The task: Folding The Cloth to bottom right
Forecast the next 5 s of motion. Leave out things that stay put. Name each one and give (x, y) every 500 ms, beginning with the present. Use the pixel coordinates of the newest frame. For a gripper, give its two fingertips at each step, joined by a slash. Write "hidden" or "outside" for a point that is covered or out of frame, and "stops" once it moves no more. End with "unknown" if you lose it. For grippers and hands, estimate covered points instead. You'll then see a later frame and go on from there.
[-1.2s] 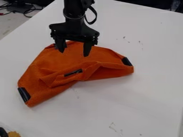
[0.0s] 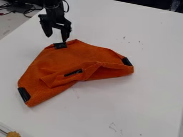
orange cloth: (70, 69) (70, 69) (70, 69) (70, 67) (70, 67) (69, 66) (69, 66) (70, 70) (71, 73) (71, 73) (74, 75)
black robot gripper: (49, 37)/(64, 42) (48, 39)/(64, 43) (48, 44)/(64, 48) (51, 44)/(64, 48) (54, 44)/(65, 49) (57, 46)/(65, 50) (60, 48)/(66, 51) (66, 62)/(70, 65) (67, 70)/(80, 76) (70, 68)/(90, 76) (77, 61)/(100, 70)

